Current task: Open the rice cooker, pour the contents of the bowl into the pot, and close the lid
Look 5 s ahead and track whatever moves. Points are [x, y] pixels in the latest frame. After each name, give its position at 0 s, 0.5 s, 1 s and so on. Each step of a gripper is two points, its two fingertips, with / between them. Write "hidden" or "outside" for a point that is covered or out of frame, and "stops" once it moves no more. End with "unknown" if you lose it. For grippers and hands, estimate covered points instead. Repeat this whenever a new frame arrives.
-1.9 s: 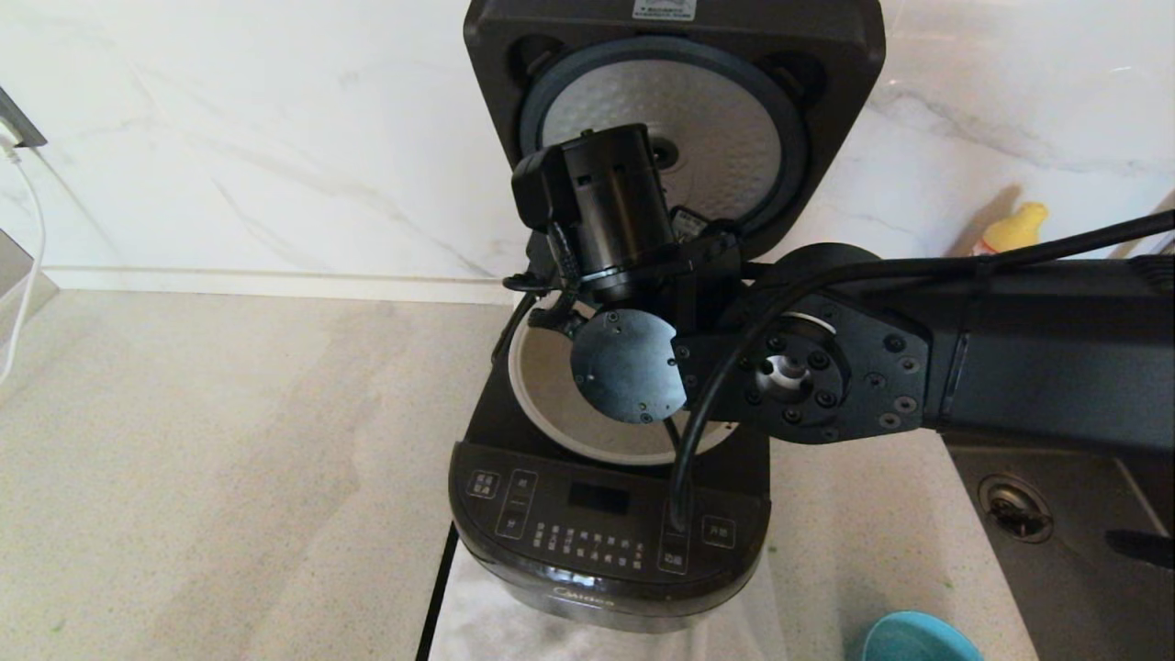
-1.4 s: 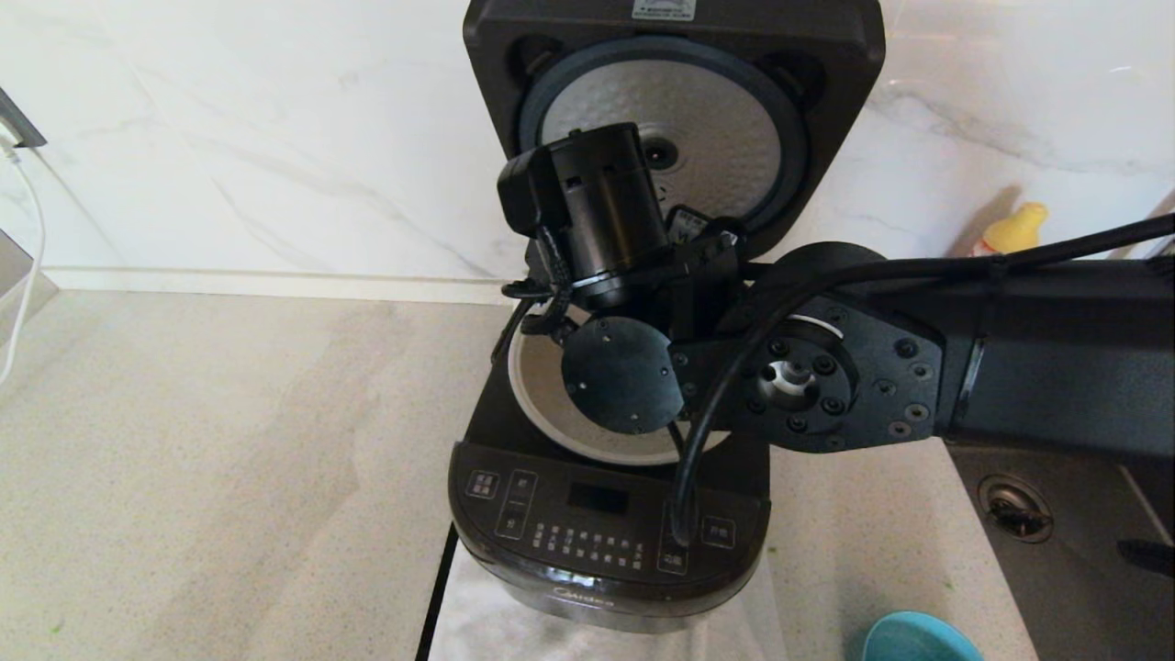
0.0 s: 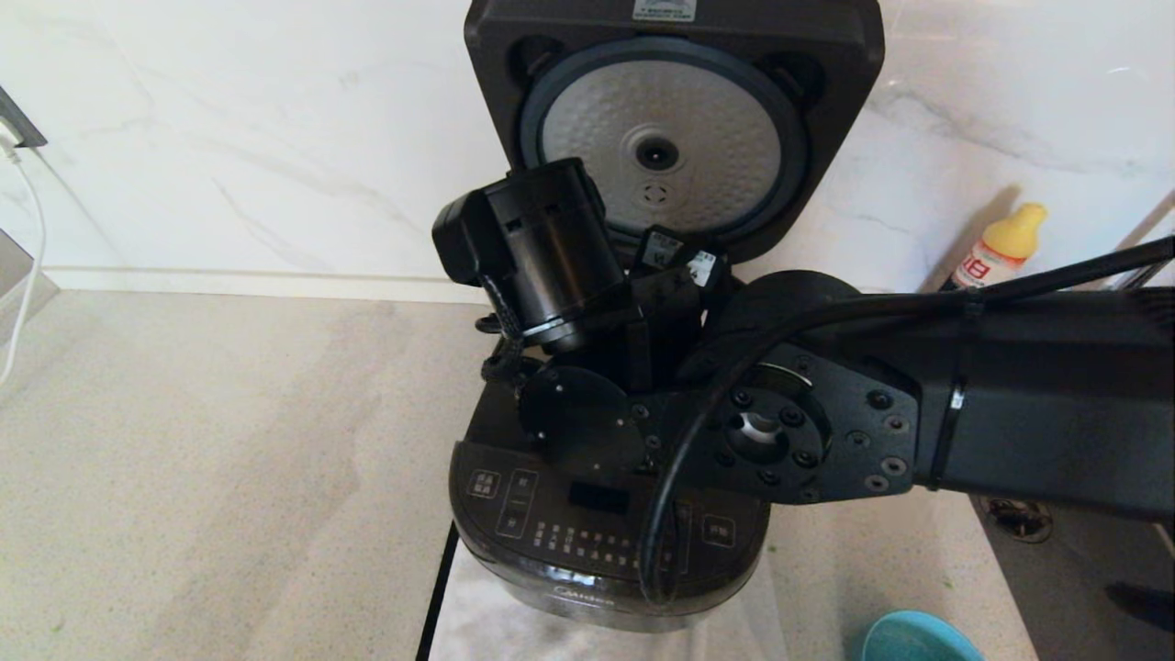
robot's right gripper: [687, 274]/[687, 272] [699, 270]/[700, 268] [696, 271]/[697, 269] [702, 269]/[703, 267] [699, 259]/[700, 258] [704, 259]/[705, 257] [713, 258]/[714, 256] [714, 263]/[715, 261] [712, 260]/[713, 258] [716, 264]/[717, 262] [671, 217]/[673, 215]

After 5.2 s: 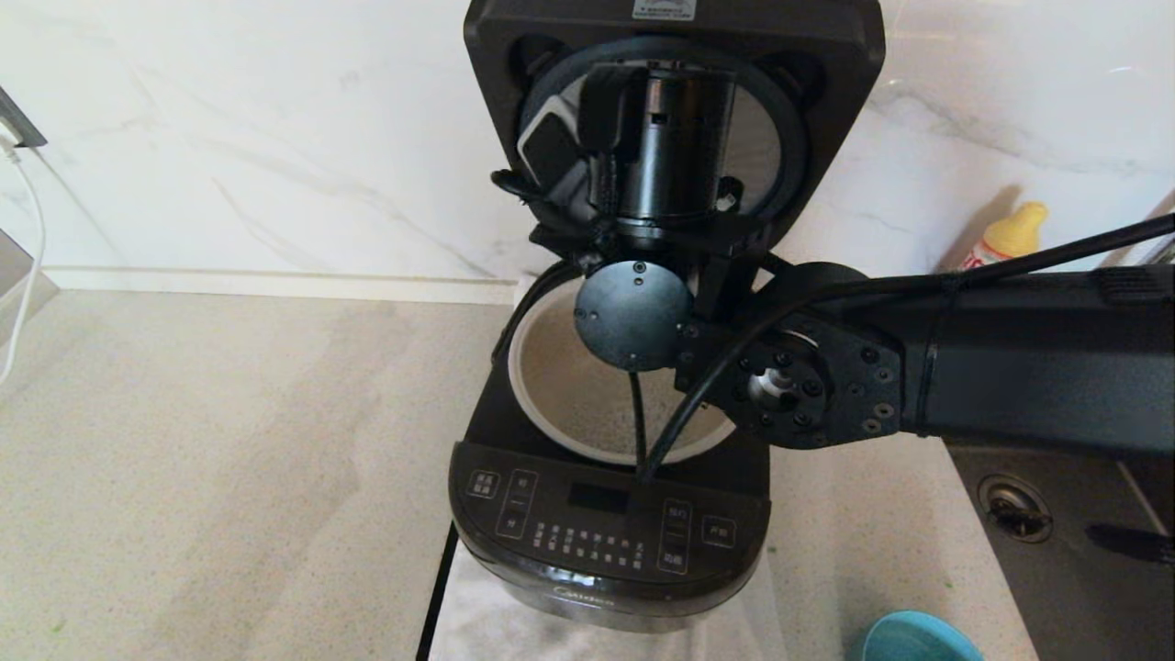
pink bowl: hidden [639, 252] [654, 231] [667, 217] [673, 218] [680, 220] [678, 225] [668, 231] [657, 236] [670, 217] [713, 201]
robot's right gripper: [666, 198]/[667, 197] [687, 191]/[688, 190] [733, 151]/[735, 151] [730, 162]/[732, 161] [718, 152]/[720, 151] [704, 171]/[706, 169] [692, 172]/[693, 171] [665, 188]/[665, 186] [650, 199]/[650, 197] [667, 169]/[667, 168] [735, 142]/[736, 140]

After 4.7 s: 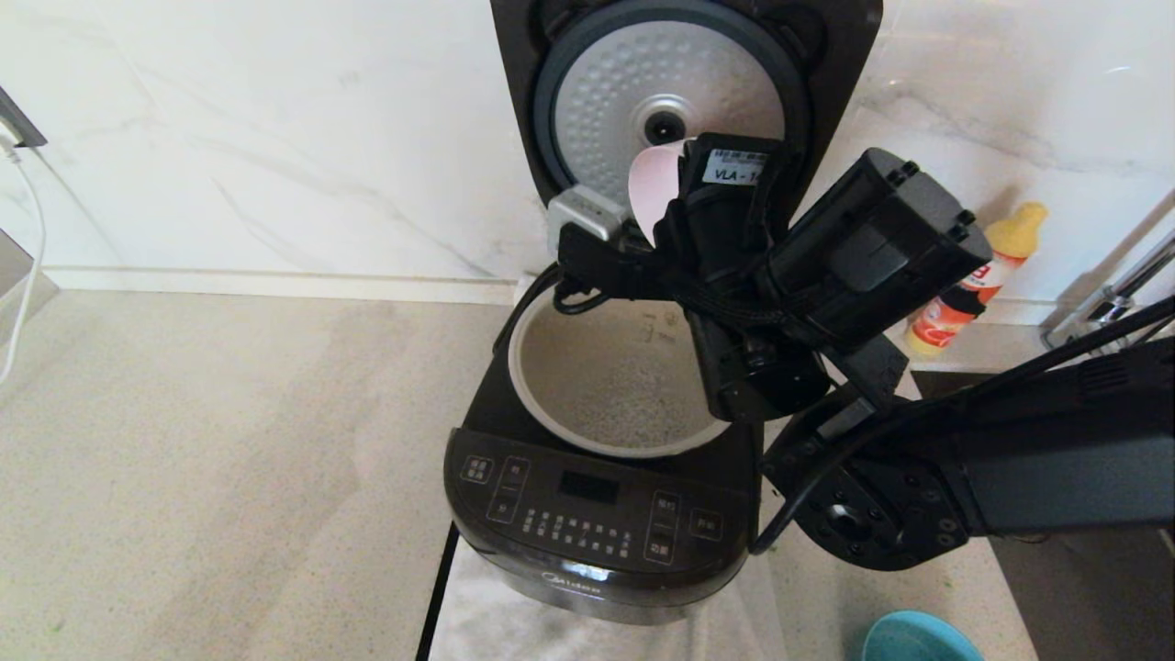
pink bowl: [685, 200] [738, 202] [752, 217] [755, 235] [761, 253] [791, 270] [848, 295] [936, 280] [976, 271] [983, 292] [1008, 358]
robot's right gripper: [695, 147]/[696, 145] [773, 145]/[775, 143] [792, 147]/[794, 145] [786, 150]/[788, 148] [797, 191]/[798, 189] [826, 207]/[827, 205] [884, 231]/[886, 229] [991, 223]/[993, 221] [1001, 195]/[1003, 194] [1032, 216]/[1034, 215] [1078, 300]/[1080, 299]

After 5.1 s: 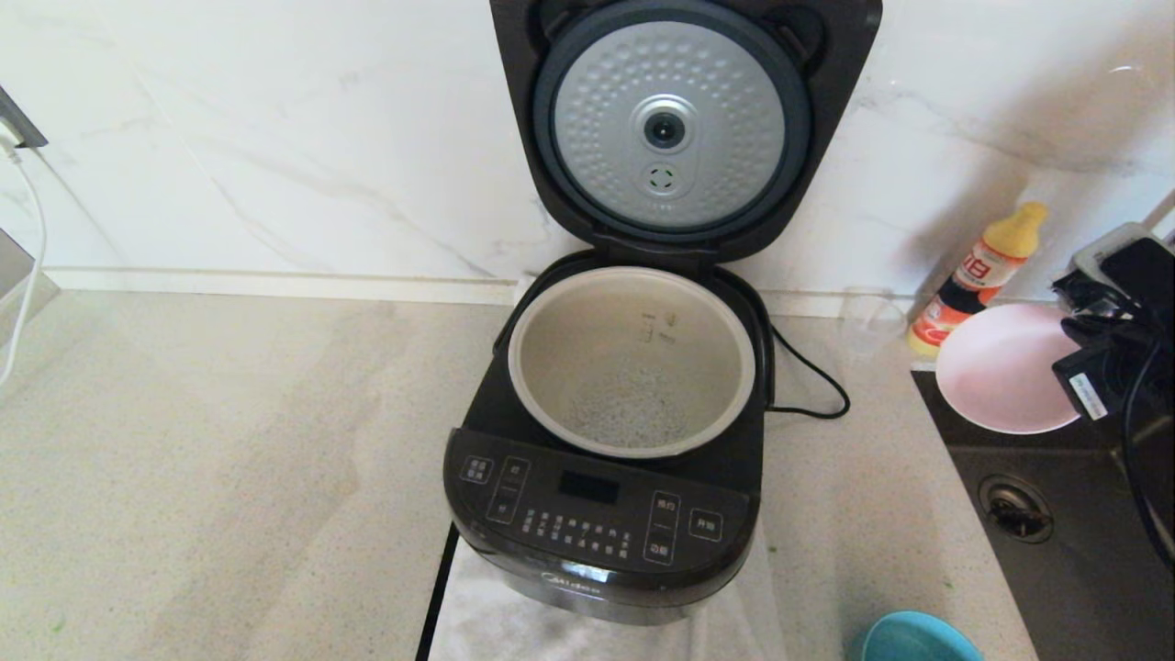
pink bowl: [1012, 369] [951, 418] [901, 431] [878, 420] [876, 416] [877, 405] [889, 395] [911, 397] [907, 399] [897, 394] [895, 387]
robot's right gripper: [1075, 314]/[1078, 313] [1008, 387]/[1010, 387] [947, 411]/[949, 411] [924, 398]/[925, 399] [915, 411]/[916, 411] [912, 403]/[913, 403] [934, 383]/[935, 384] [962, 385]/[964, 386] [949, 405]/[950, 406] [932, 404]/[933, 404] [908, 400]/[932, 407]

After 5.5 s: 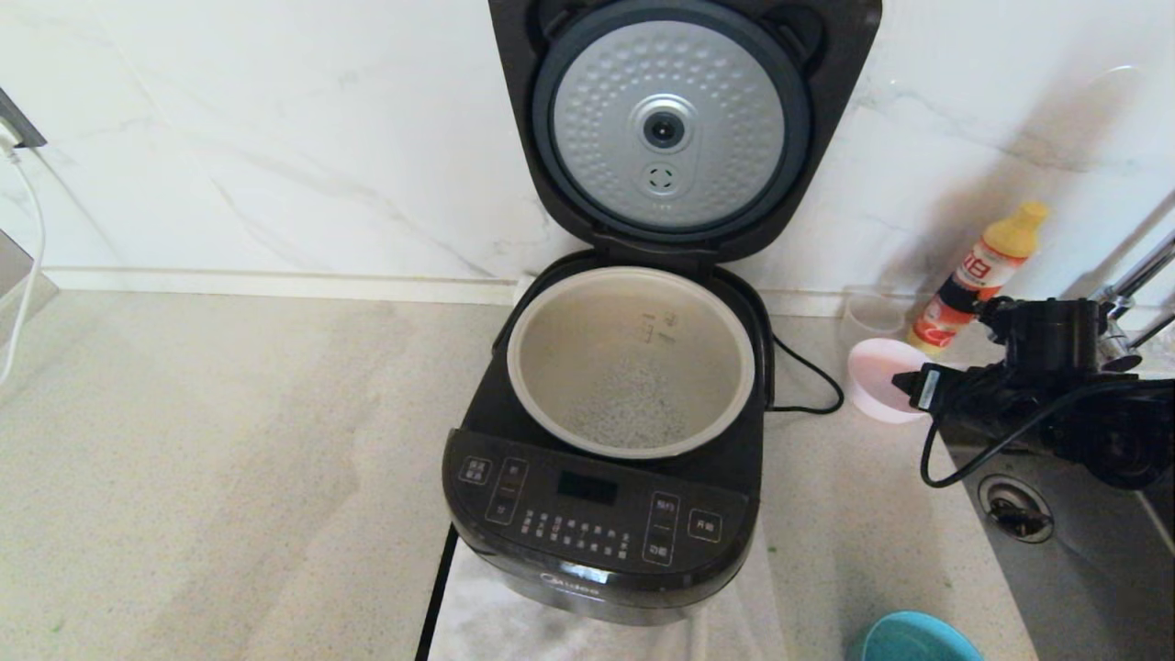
robot's right gripper: [898, 372]/[961, 391] [926, 365]/[976, 381] [1080, 357]/[1082, 357] outside outside outside outside outside outside [1173, 288]/[1173, 287] [1165, 285]/[1167, 285]

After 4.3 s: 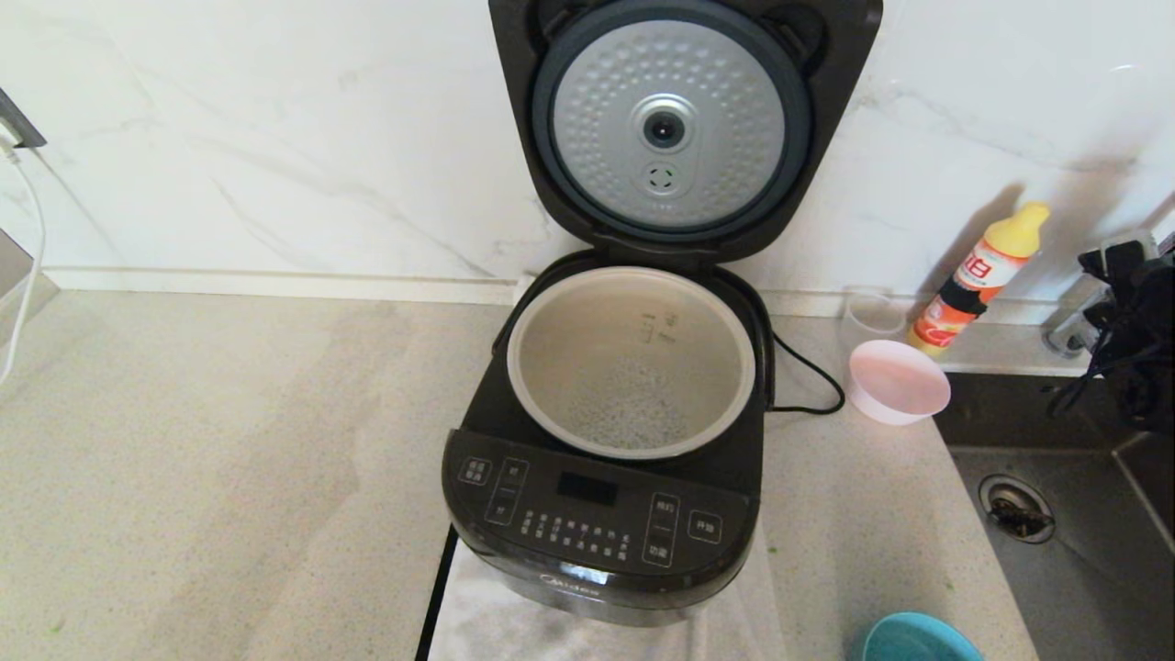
robot's right gripper: outside [1168, 288]/[1170, 287] [1162, 290]/[1163, 290] [1167, 312]/[1169, 311] [1169, 330]/[1171, 330] [1160, 297]/[1162, 297] [1165, 270]/[1167, 270] [1151, 311]/[1154, 311] [1154, 470]/[1157, 470] [1110, 604]/[1112, 604] outside

